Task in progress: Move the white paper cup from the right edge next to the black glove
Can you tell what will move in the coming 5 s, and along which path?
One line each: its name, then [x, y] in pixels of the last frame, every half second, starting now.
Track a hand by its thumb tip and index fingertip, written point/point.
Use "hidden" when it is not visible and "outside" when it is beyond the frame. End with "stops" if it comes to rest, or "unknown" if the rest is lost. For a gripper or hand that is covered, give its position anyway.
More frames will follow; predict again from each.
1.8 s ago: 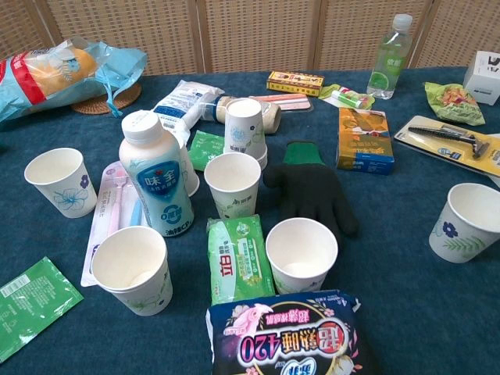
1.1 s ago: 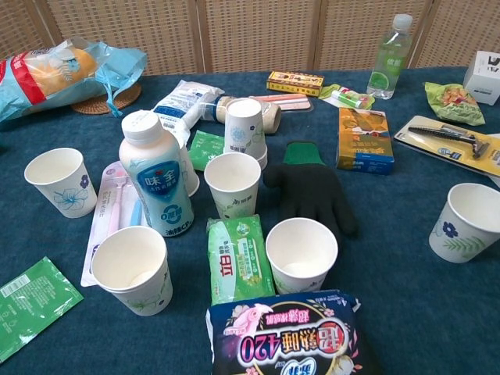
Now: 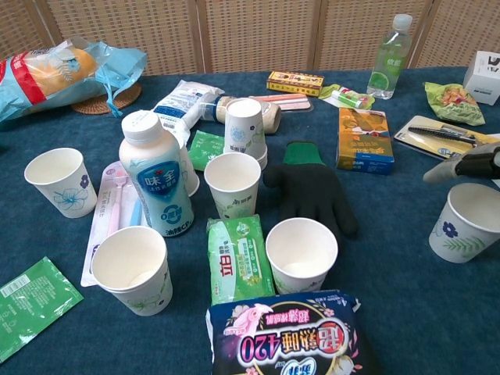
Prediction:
white paper cup with floral print: [469, 223] [469, 223] [475, 220] [440, 202] [415, 185] [409, 177] [420, 188] [429, 193] [428, 187] [427, 182] [427, 181]
five-fingered robot hand: [498, 238]/[424, 179] [490, 241]/[416, 177] [470, 222]/[432, 199] [439, 188]/[403, 168] [420, 162]/[385, 145] [429, 161]/[393, 143] [455, 168]/[416, 132] [476, 164]/[434, 108] [484, 180]/[436, 116] [469, 196]/[421, 131] [455, 202]/[410, 136]

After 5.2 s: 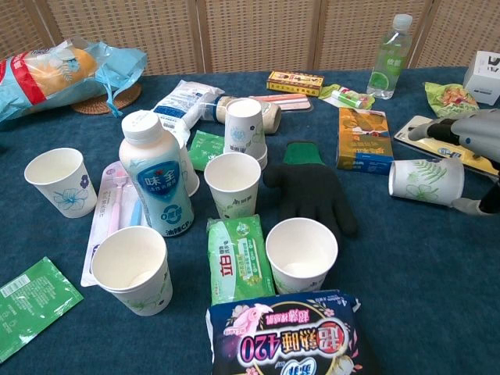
white paper cup with floral print: [427, 181] [427, 181] [427, 181] [427, 181] [427, 181] [427, 181] [431, 182] [441, 182] [455, 184] [468, 186] [469, 187]
five-fingered robot hand: [452, 203]/[409, 137] [453, 205]/[412, 140] [431, 205]/[382, 139] [419, 202]/[364, 137] [416, 200]/[366, 137] [417, 203]/[374, 147] [428, 207]/[389, 164] [441, 207]/[403, 168] [457, 207]/[419, 168] [468, 206]/[428, 164] [458, 198]/[417, 149]

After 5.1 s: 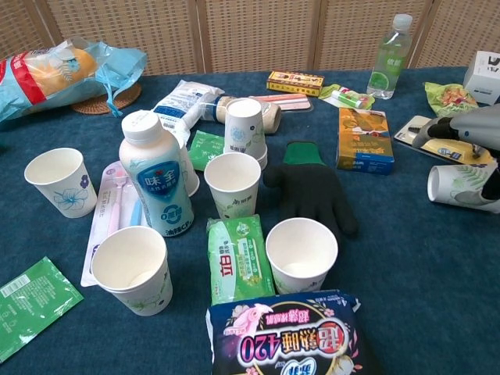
white paper cup with floral print: [469, 187] [469, 187] [477, 195] [472, 189] [446, 184] [421, 182] [415, 184] [410, 192] [407, 203] [416, 208] [416, 208]
five-fingered robot hand: [455, 197]/[415, 146] [464, 203]/[424, 152] [466, 205]/[443, 179] [461, 194]/[438, 168] [438, 177]/[413, 153] [420, 167]/[391, 146] [418, 166]/[387, 147] [426, 163]/[388, 146] [425, 150]/[389, 132] [433, 126]/[403, 102] [476, 90]/[429, 61]

